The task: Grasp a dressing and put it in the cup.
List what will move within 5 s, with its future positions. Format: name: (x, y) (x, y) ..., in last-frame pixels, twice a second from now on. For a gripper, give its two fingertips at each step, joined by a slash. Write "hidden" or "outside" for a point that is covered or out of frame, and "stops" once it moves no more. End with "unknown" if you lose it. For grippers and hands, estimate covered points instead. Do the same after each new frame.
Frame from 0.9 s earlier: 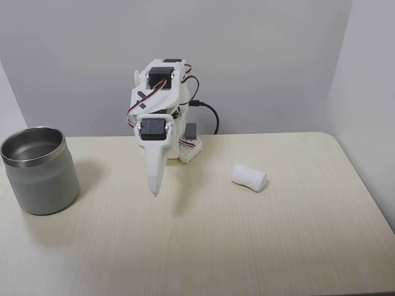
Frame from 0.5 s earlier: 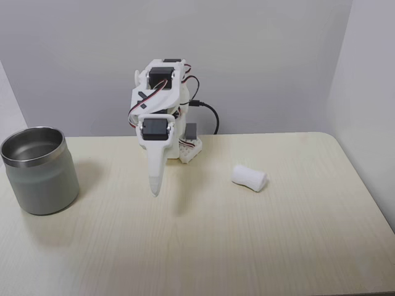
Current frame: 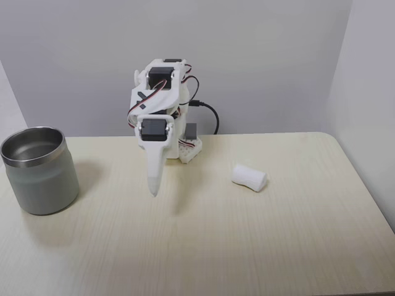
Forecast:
white gauze roll: (249, 178) (249, 178) (249, 178) (249, 178) (249, 178) (249, 178) (249, 173) (249, 164) (192, 147) (120, 128) (48, 109)
white robot gripper: (155, 189)/(154, 196) (163, 149)/(168, 153) (195, 132)/(216, 130) (239, 157)/(275, 146) (247, 171)/(281, 155) (241, 179)/(270, 165) (240, 180)/(264, 168) (243, 174)/(259, 163) (185, 154)/(191, 147) (113, 130)/(108, 129) (41, 106)/(25, 111)

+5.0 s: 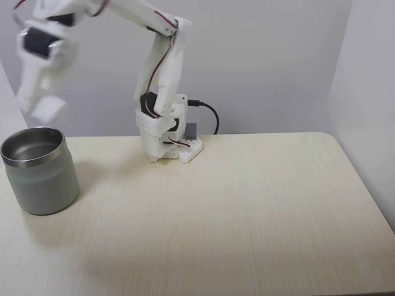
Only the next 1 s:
white gauze roll: (48, 109) (44, 130) (39, 152)
white robot gripper: (41, 106)/(25, 111) (27, 111)/(15, 110) (13, 117)/(4, 108)

